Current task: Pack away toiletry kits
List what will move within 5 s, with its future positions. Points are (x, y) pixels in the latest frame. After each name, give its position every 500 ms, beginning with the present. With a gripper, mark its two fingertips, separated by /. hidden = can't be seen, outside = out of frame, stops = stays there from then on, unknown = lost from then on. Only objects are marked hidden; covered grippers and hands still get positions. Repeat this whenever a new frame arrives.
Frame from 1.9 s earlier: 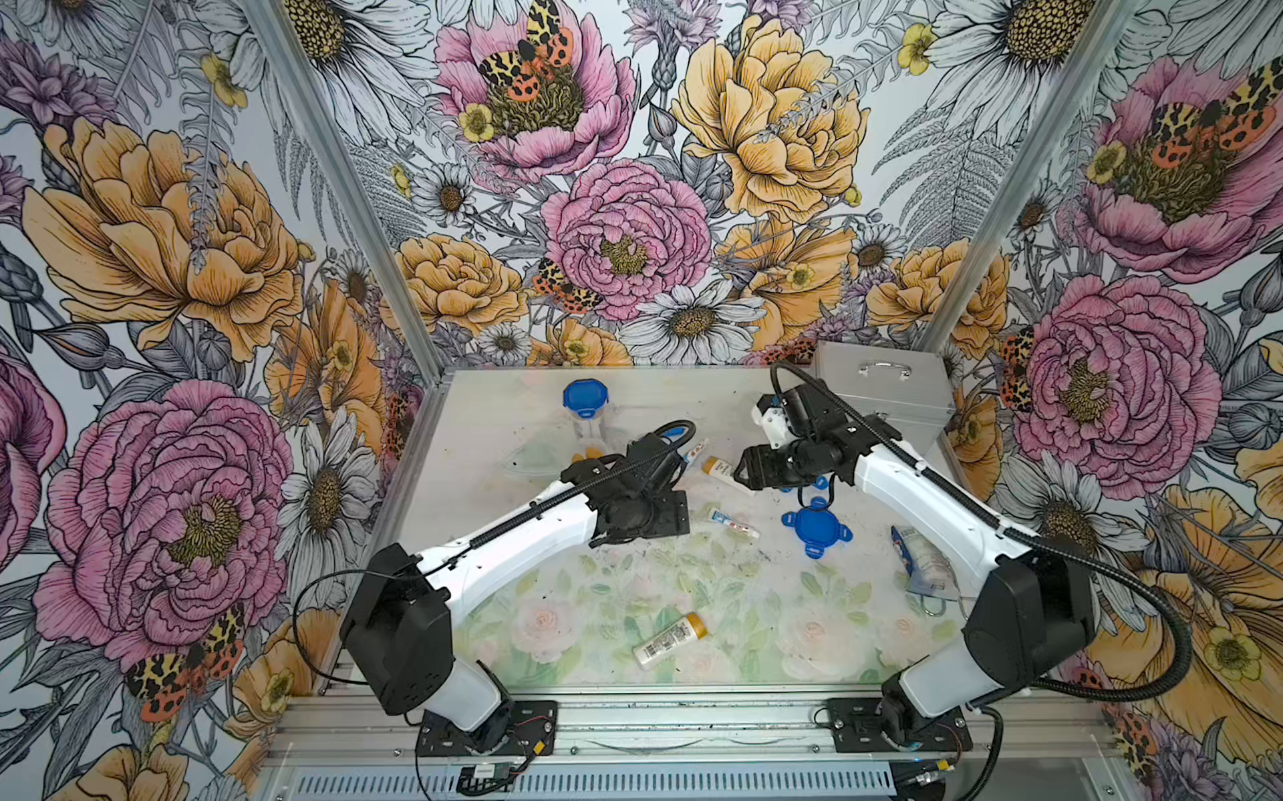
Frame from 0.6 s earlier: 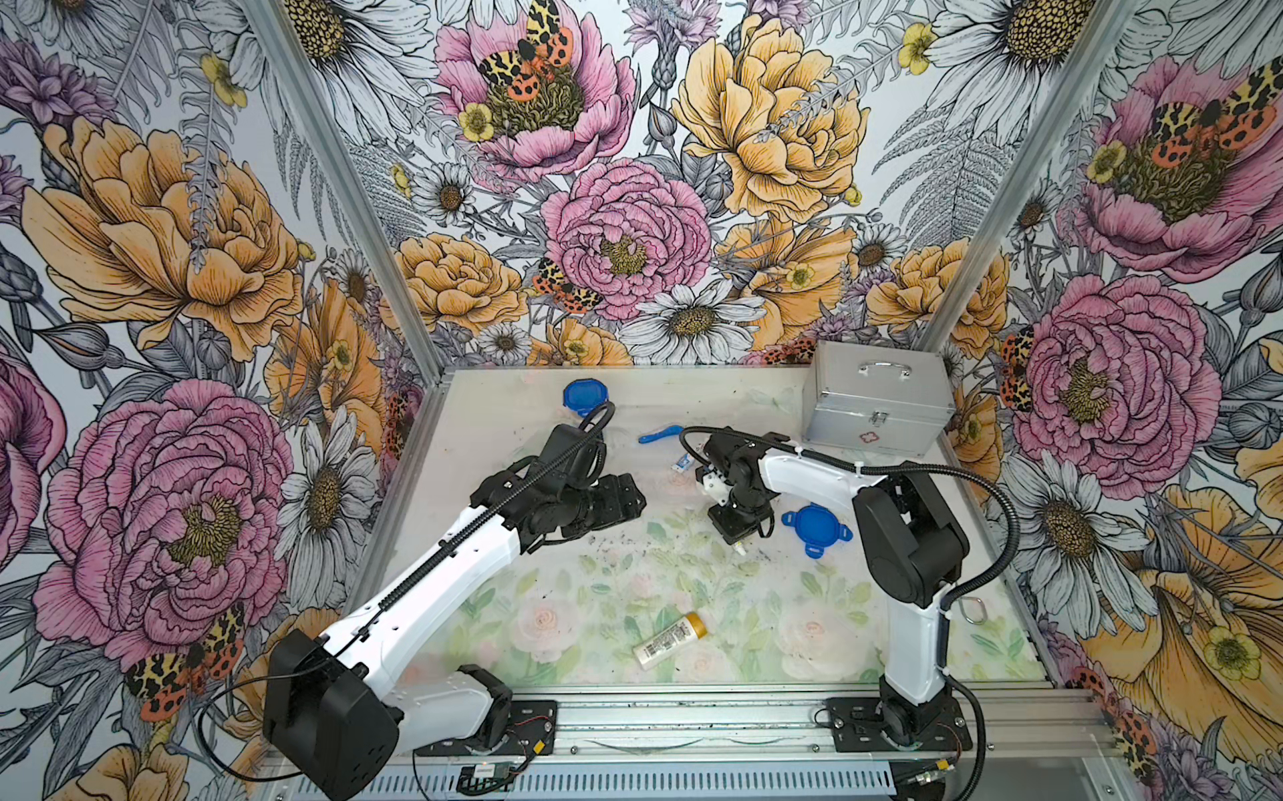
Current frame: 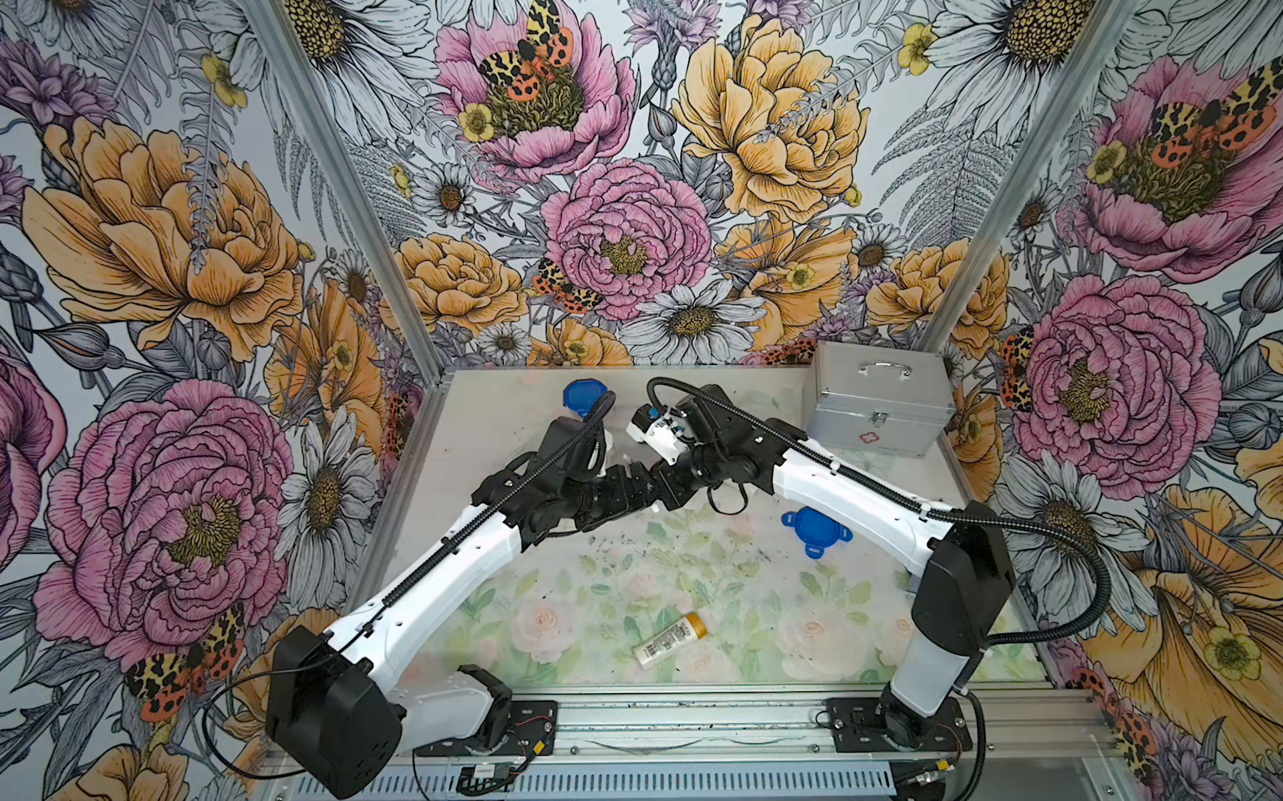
small white and blue toothpaste tube: (654, 495) (641, 497) (636, 501) (605, 487) (581, 463) (581, 457) (591, 479) (591, 481) (595, 483) (595, 486) (619, 498)
clear container holding toiletries: hidden (593, 477) (593, 477) (593, 477) (593, 477) (593, 477) (593, 477) (593, 477) (595, 479) (595, 482) (619, 494)
robot's left gripper: (622, 507)/(661, 490) (606, 494)/(632, 478) (620, 486)/(634, 477) (597, 478)/(601, 476) (569, 428)/(573, 427) (583, 427)/(586, 426) (581, 447)/(602, 443) (541, 446)/(592, 431) (569, 465)/(618, 454) (575, 467)/(602, 461) (594, 478)/(614, 474)
robot's right gripper: (640, 490)/(641, 489) (632, 493)/(633, 492) (627, 499)/(628, 498) (625, 506)/(643, 493) (681, 494)/(708, 487) (721, 501)/(753, 502) (758, 514)/(806, 526) (772, 520)/(822, 534) (786, 527)/(837, 543) (794, 526)/(845, 544) (796, 528)/(847, 547)

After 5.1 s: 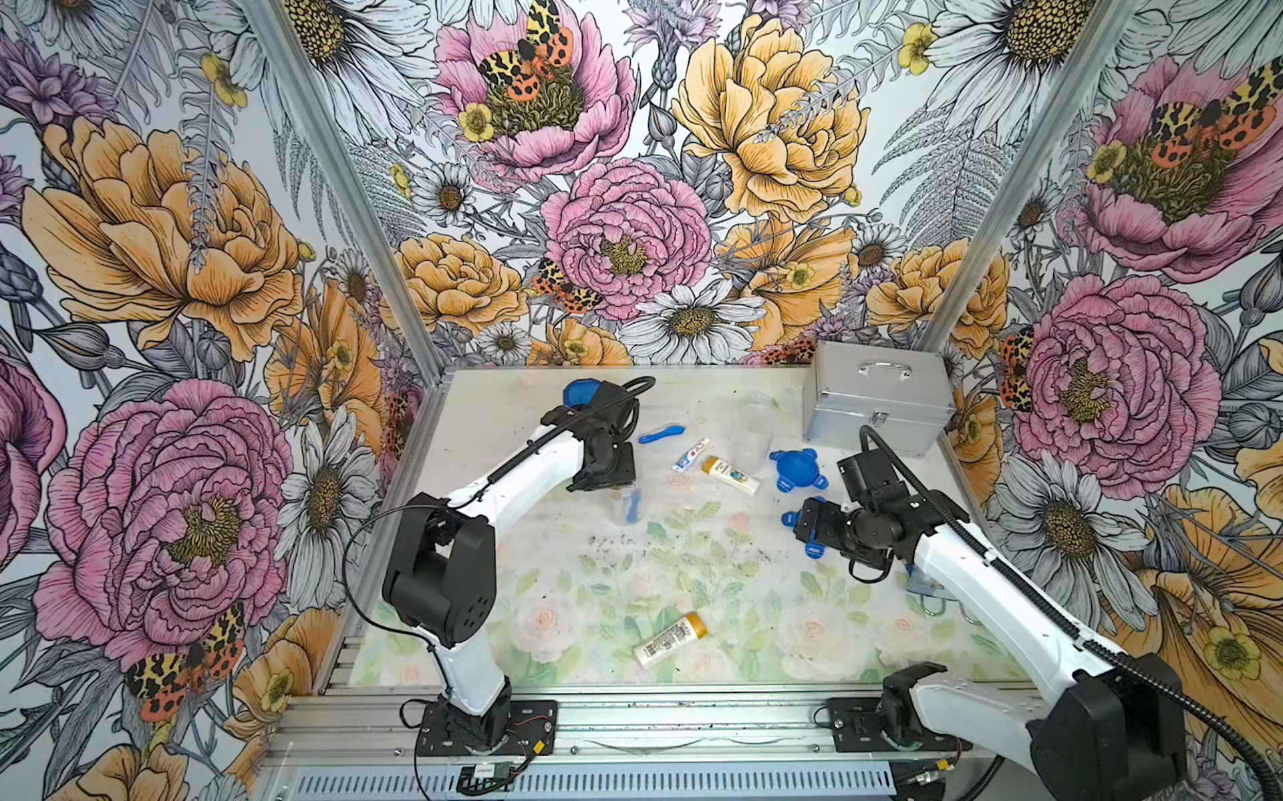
small white and blue toothpaste tube: (625, 501) (659, 521) stops
clear container holding toiletries: (625, 497) (661, 517) stops
blue lid with tabs: (816, 527) (816, 527) (816, 527) (813, 523) (813, 526) (787, 524) (720, 487) (669, 476) (653, 489) stops
robot's left gripper: (607, 482)/(627, 479) (650, 505)/(684, 506) (650, 507)/(690, 509) (627, 482)/(672, 480) (593, 474)/(638, 466) (578, 478)/(623, 468) (563, 483)/(607, 471) (538, 493)/(582, 476) (549, 504)/(592, 488) (601, 508)/(638, 498) (606, 507)/(641, 498)
robot's right gripper: (797, 529)/(848, 548) (804, 534)/(857, 549) (789, 535)/(834, 545) (798, 542)/(823, 548) (803, 543)/(819, 547) (791, 545)/(807, 548) (729, 499)/(746, 499) (677, 500)/(694, 498) (661, 514)/(678, 511) stops

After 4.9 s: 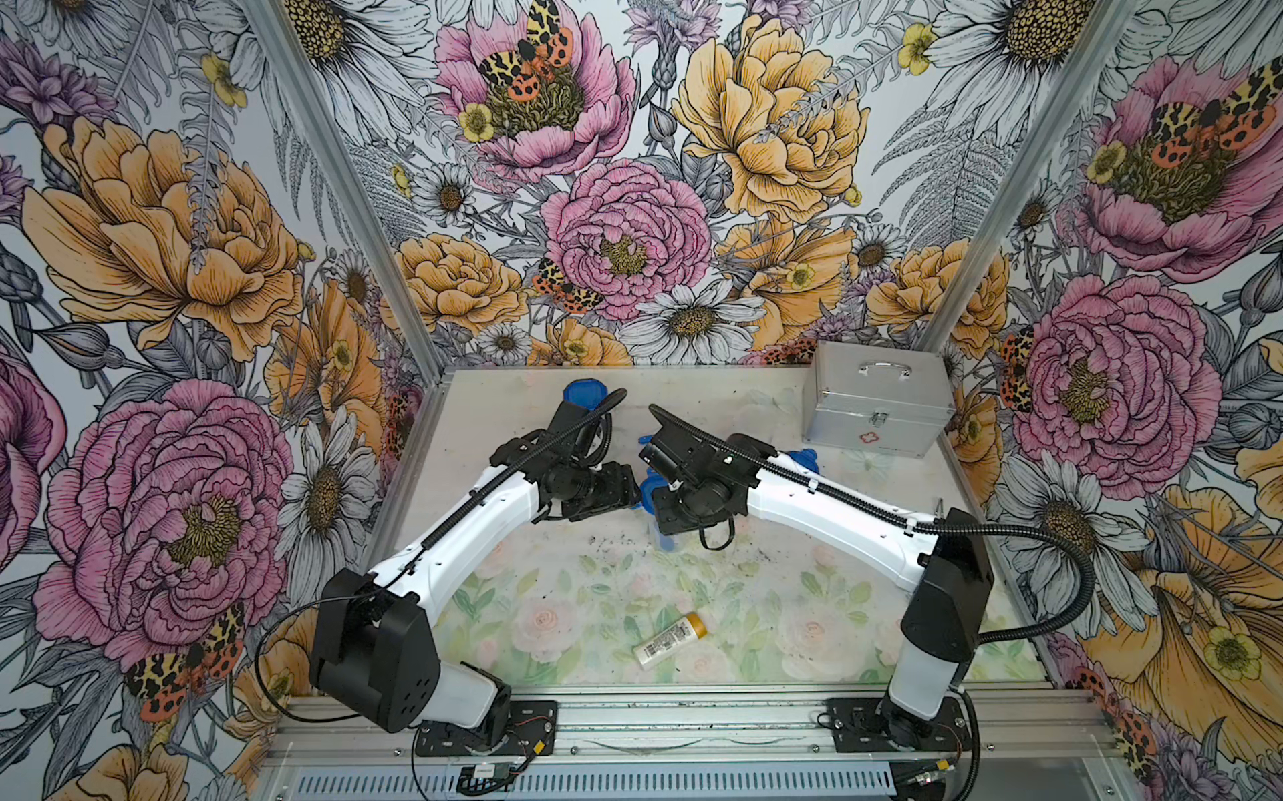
robot's left gripper: (606, 507)/(641, 497) (607, 504)/(641, 494) (615, 512)/(632, 509) (621, 526)/(635, 524) (625, 521)/(638, 519) (610, 517)/(631, 514) (606, 485)/(642, 479) (624, 491)/(650, 489) stops
robot's right gripper: (662, 520)/(682, 516) (666, 517)/(693, 513) (703, 459)/(728, 460) (685, 464)/(708, 462) (688, 473)/(711, 470) (698, 476)/(719, 474) (687, 471)/(710, 471) (677, 485)/(697, 485) stops

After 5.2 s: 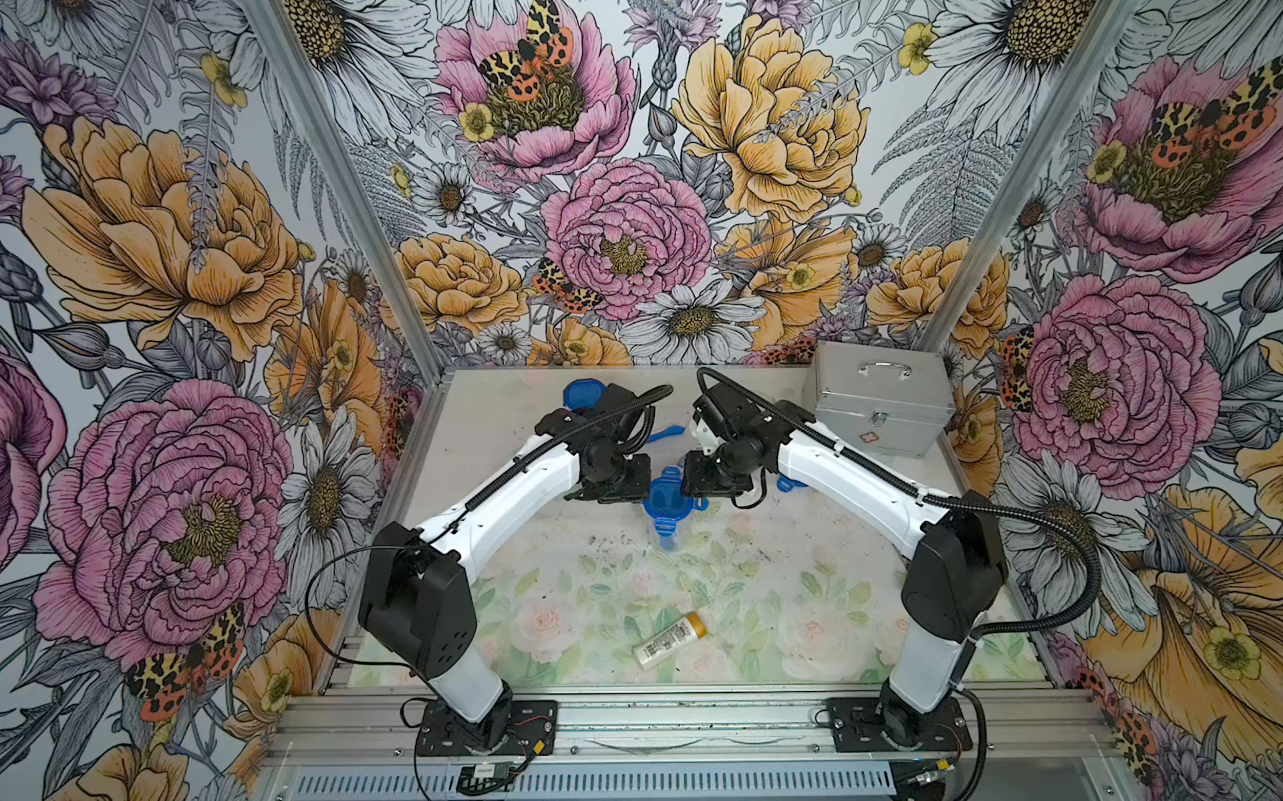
robot's left gripper: (629, 497)/(647, 496) (617, 499)/(645, 498) (627, 488)/(649, 488) (631, 497)/(650, 497) (639, 503)/(656, 499) (652, 504)/(666, 496) (651, 506)/(665, 496) (630, 508)/(650, 495) (637, 471)/(638, 471) (648, 489)/(648, 488) (643, 507)/(643, 507)
robot's right gripper: (683, 492)/(704, 491) (697, 490)/(720, 489) (691, 497)/(710, 496) (683, 500)/(701, 500) (679, 501)/(697, 503) (677, 498)/(695, 502) (669, 495)/(690, 499) (682, 498)/(708, 503) (707, 530)/(722, 531) (696, 514)/(710, 514) (690, 501)/(703, 501)

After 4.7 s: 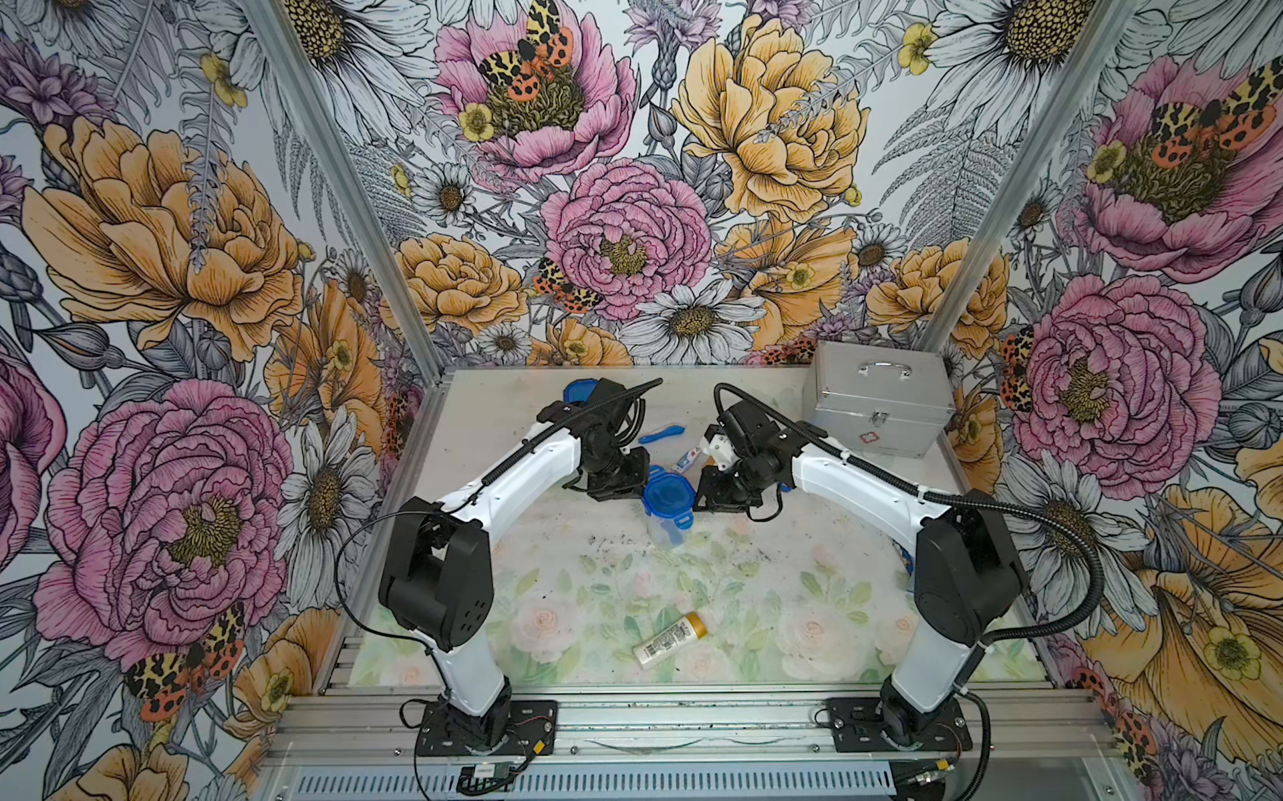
small white and blue toothpaste tube: (670, 523) (669, 523) (668, 523) (668, 523) (668, 523) (667, 522) (666, 521) (666, 521) (666, 521) (666, 521) (626, 513)
clear container holding toiletries: (670, 517) (668, 517) (666, 517) (666, 517) (666, 517) (666, 517) (666, 517) (666, 517) (666, 517) (666, 517) (626, 508)
blue lid with tabs: (668, 497) (667, 497) (666, 497) (666, 497) (666, 497) (666, 497) (667, 497) (668, 497) (668, 497) (668, 497) (627, 488)
robot's left gripper: (645, 495)/(645, 495) (639, 512)/(640, 511) (627, 476)/(654, 472) (639, 472)/(664, 473) (641, 487)/(666, 487) (647, 497)/(672, 494) (648, 502)/(672, 496) (630, 505)/(670, 493) (644, 476)/(698, 480) (646, 496)/(698, 504) (624, 494)/(673, 498)
robot's right gripper: (693, 508)/(706, 508) (690, 497)/(703, 497) (703, 510)/(718, 511) (693, 523)/(709, 523) (692, 514)/(708, 515) (691, 515)/(707, 516) (690, 510)/(705, 511) (694, 512)/(711, 514) (712, 502)/(749, 508) (748, 494)/(788, 506) (752, 491)/(792, 503)

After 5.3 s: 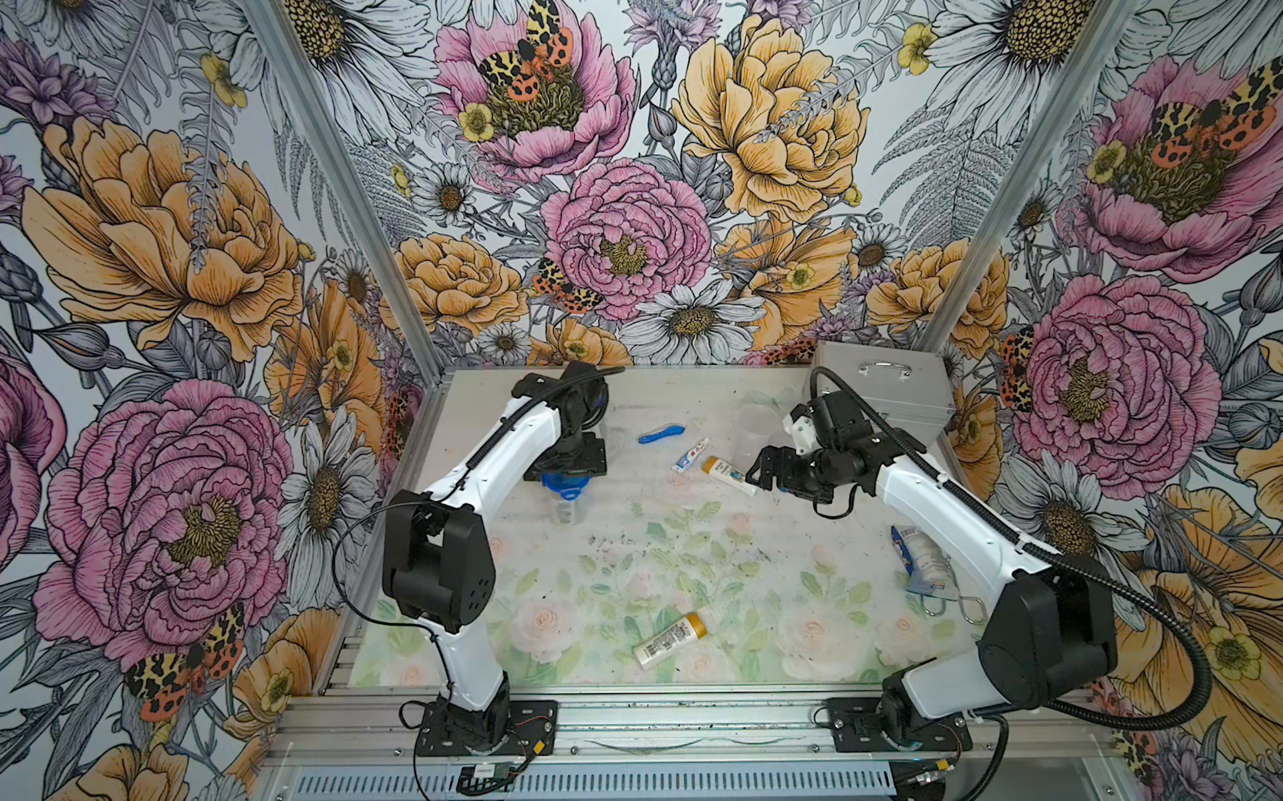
small white and blue toothpaste tube: (567, 501) (542, 471) (531, 459) stops
clear container holding toiletries: (567, 495) (540, 465) (529, 451) stops
blue lid with tabs: (565, 475) (537, 443) (525, 429) hidden hidden hidden (525, 429) stops
empty clear container: (752, 433) (752, 433) (752, 433) (752, 433) (752, 433) (751, 433) (750, 433) (750, 471) (740, 500) (731, 519) (728, 525)
robot's left gripper: (543, 477)/(591, 474) (506, 438)/(550, 429) (500, 434)/(549, 424) (486, 413)/(542, 404) (584, 422)/(640, 423) (652, 443)/(708, 449) (671, 451)/(726, 459) (657, 450)/(711, 453) (654, 452)/(707, 455) (640, 475)/(693, 476) (624, 500)/(676, 500)
robot's right gripper: (749, 477)/(789, 488) (753, 472)/(794, 481) (758, 452)/(801, 458) (760, 413)/(794, 419) (759, 429)/(776, 431) (762, 430)/(767, 430) (760, 422)/(765, 422) (760, 460)/(765, 459) (747, 502)/(752, 502) (742, 517)/(747, 517) (733, 522)/(749, 521)

